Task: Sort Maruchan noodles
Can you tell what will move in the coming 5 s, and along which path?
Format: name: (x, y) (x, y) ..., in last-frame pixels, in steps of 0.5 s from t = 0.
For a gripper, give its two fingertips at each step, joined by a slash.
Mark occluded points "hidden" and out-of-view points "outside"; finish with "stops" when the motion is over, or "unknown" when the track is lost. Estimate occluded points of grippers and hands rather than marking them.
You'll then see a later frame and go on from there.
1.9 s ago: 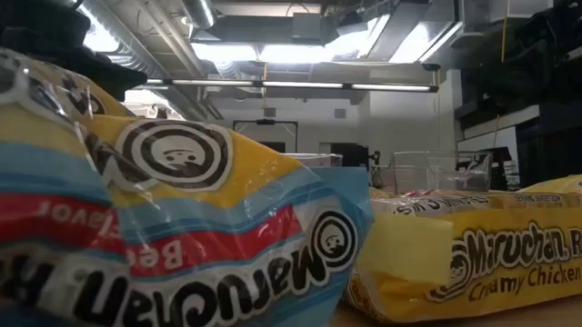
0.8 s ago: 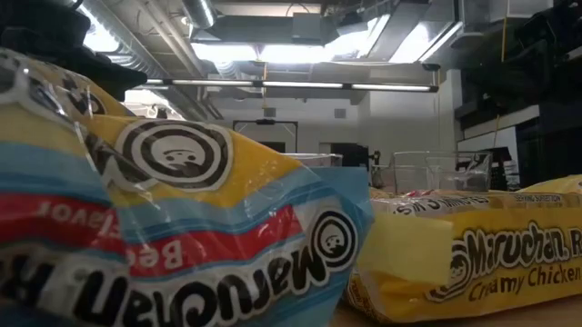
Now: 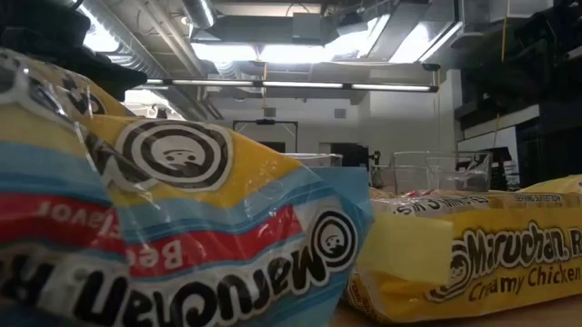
robot's left gripper: (143, 77)/(143, 77) (151, 80)/(151, 80) (143, 61)/(143, 61) outside outside (239, 47)/(239, 47) (237, 45)/(237, 45) (237, 60)/(237, 60) (237, 61)/(237, 61) (245, 35)/(245, 35) (242, 39)/(242, 39)
robot's right gripper: (467, 77)/(463, 79) (470, 71)/(466, 74) (468, 76)/(465, 79) outside/(473, 1) (442, 27)/(442, 30) (420, 70)/(420, 71) (418, 75)/(418, 76) (420, 80)/(420, 81) (424, 94)/(425, 95) (405, 25)/(405, 26) (408, 100)/(408, 101)

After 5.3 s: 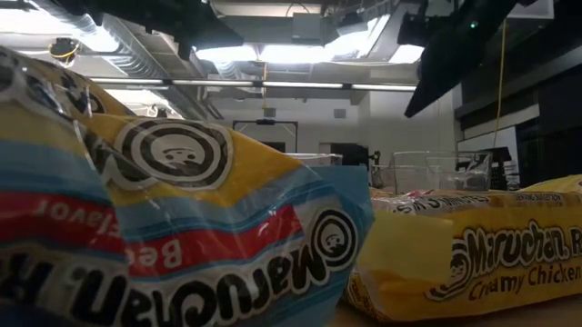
red Maruchan noodle packet: (424, 202) (424, 202) (424, 202) (425, 202) (426, 202) (428, 201) (431, 200) (428, 189) (421, 164) (399, 107) (422, 127)
robot's left gripper: (242, 40)/(242, 40) (242, 47)/(242, 47) (242, 49)/(242, 49) (239, 59)/(239, 59) (238, 61)/(238, 61) (238, 61)/(238, 61) (237, 63)/(237, 63) (237, 64)/(237, 64) (234, 72)/(234, 72) stops
robot's right gripper: (406, 118)/(406, 118) (413, 165)/(413, 163) (423, 191)/(423, 187) (441, 192)/(437, 193) (451, 201)/(447, 200) (454, 203)/(453, 204) (436, 194)/(436, 194) (422, 181)/(422, 181) (402, 139)/(402, 139) (391, 88)/(391, 88) (411, 112)/(411, 112)

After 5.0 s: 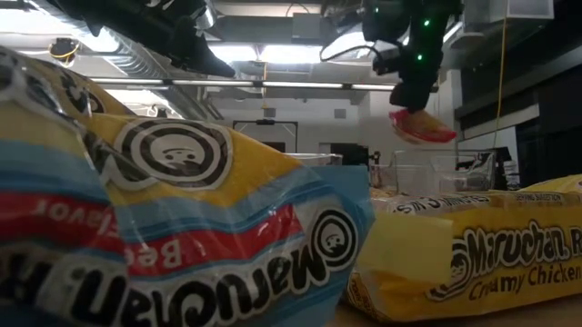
red Maruchan noodle packet: (422, 127) (414, 149) (410, 164) (408, 172) (408, 176) stops
robot's left gripper: (234, 73)/(234, 73) (234, 73)/(234, 73) (233, 73)/(233, 73) (233, 73)/(233, 73) (233, 73)/(233, 73) (233, 73)/(233, 73) (233, 73)/(233, 73) (221, 59)/(221, 59) (210, 42)/(210, 42) stops
robot's right gripper: (411, 112)/(411, 112) (404, 134)/(404, 134) (398, 153)/(398, 153) (394, 155)/(397, 149) (403, 160)/(406, 152) (405, 123)/(410, 115) (401, 38)/(402, 57) (479, 58)/(466, 72) (578, 149)/(566, 143) outside (570, 213)/(565, 208)

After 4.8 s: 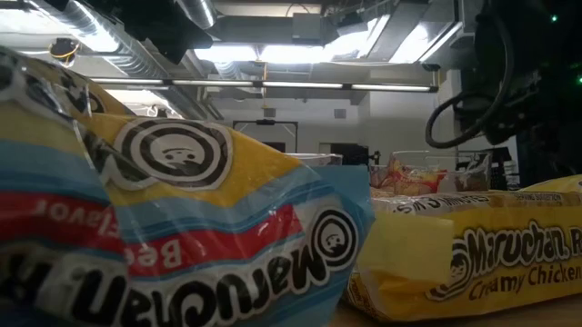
red Maruchan beef noodle packet: hidden hidden (531, 165) (505, 183) (478, 202) (473, 205) (473, 205) (474, 205) (476, 205) stops
robot's left gripper: (210, 42)/(210, 42) (210, 42)/(210, 42) (209, 43)/(209, 43) (208, 45)/(208, 45) (204, 52)/(204, 52) (204, 52)/(204, 52) (202, 49)/(202, 49) stops
robot's right gripper: outside (560, 195)/(559, 195) (530, 126)/(530, 126) (460, 77)/(460, 77) (462, 138)/(462, 137) (479, 181)/(482, 170) (458, 181)/(465, 175) (464, 202)/(470, 196) (482, 199)/(489, 199) (493, 168)/(498, 163) (508, 198)/(514, 191)

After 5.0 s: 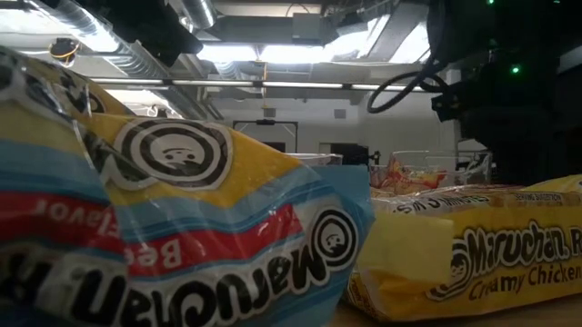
red Maruchan beef noodle packet: (480, 203) (480, 202) (488, 198) (489, 197) (492, 196) (503, 165) (492, 171) (473, 201) (473, 202) (474, 205) (475, 207)
robot's right gripper: (508, 198)/(514, 191) (501, 194)/(511, 190) (499, 210)/(511, 208) (508, 220)/(508, 220) (512, 198)/(512, 198) (486, 140)/(486, 140) (462, 75)/(462, 75) (480, 100)/(480, 100) (505, 172)/(510, 160) (487, 194)/(497, 184) (485, 208)/(492, 204)

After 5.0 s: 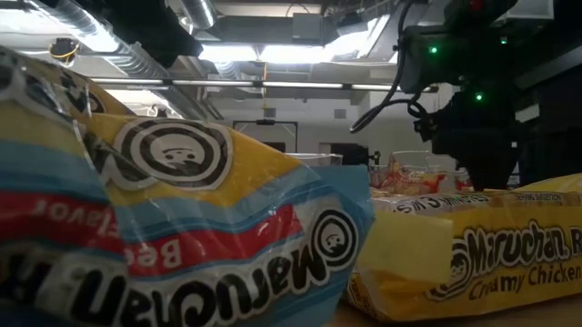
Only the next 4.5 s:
red Maruchan beef noodle packet: (475, 207) (471, 197) (466, 163) (453, 120) (408, 112) (405, 141) (409, 163) (410, 174) (411, 178) (413, 181)
robot's right gripper: (485, 208)/(492, 204) (484, 199)/(484, 198) (466, 153)/(467, 153) (442, 100)/(442, 100) (403, 99)/(403, 99) (403, 134)/(403, 134) (400, 149)/(402, 149) (400, 160)/(408, 157) (388, 166)/(405, 164) (344, 100)/(357, 114)

